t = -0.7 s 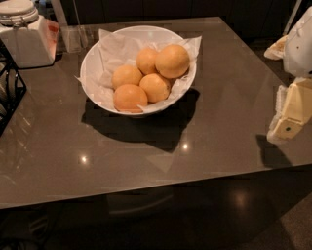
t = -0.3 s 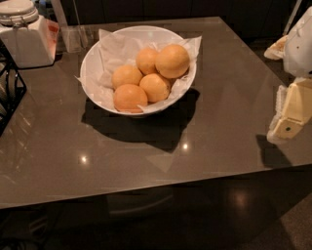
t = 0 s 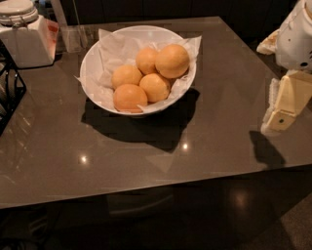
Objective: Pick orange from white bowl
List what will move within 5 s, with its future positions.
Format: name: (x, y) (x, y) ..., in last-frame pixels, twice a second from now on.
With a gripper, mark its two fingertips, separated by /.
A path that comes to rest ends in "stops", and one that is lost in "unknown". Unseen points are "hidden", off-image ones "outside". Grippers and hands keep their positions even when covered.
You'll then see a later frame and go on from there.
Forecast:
white robot gripper with cream fingers: (267, 132)/(259, 50) (254, 122)/(245, 44) (239, 106)/(227, 34) (224, 91)/(209, 24) (212, 83)/(196, 19) (202, 81)/(186, 21) (192, 78)/(175, 22) (190, 77)/(175, 24) (185, 74)/(174, 32) (180, 75)/(168, 31) (175, 76)/(164, 34)

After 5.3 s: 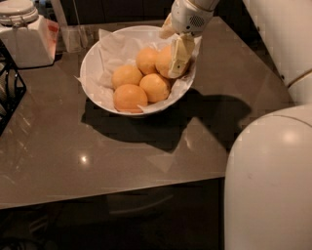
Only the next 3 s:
large orange: (173, 61) (173, 61) (173, 61) (173, 60) (176, 57) (186, 49) (197, 59)
white robot gripper with cream fingers: (172, 76)/(161, 36) (172, 79)/(164, 42) (171, 80)/(167, 48) (172, 78)/(168, 48) (175, 75)/(171, 44) (183, 72)/(178, 37) (191, 85)/(187, 45)

